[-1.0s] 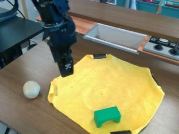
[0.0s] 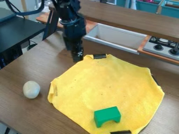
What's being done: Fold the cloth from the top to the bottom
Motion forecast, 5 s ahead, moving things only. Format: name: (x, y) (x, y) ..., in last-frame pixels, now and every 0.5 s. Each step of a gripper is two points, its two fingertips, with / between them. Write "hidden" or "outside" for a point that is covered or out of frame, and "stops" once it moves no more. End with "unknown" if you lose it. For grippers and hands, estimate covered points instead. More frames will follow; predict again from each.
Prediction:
yellow cloth: (106, 95) (106, 95) (106, 95) (106, 95) (106, 95) (106, 95) (106, 95) (106, 95) (106, 96) (107, 98) (108, 103)
black robot gripper: (79, 61)/(74, 58) (87, 57)/(83, 53) (94, 55)/(91, 51) (99, 56)/(96, 52) (102, 58)/(99, 54) (102, 60)/(99, 55) (101, 61)/(99, 57) (102, 62)/(101, 59) (103, 65)/(102, 63) (102, 74)/(102, 71) (100, 96)/(101, 91)

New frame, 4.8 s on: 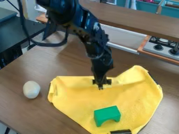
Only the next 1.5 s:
yellow cloth: (108, 102) (108, 104) (107, 106) (107, 107)
black robot gripper: (101, 90)/(101, 85) (99, 105)/(100, 100) (100, 119)/(102, 114) (100, 132)/(102, 126)

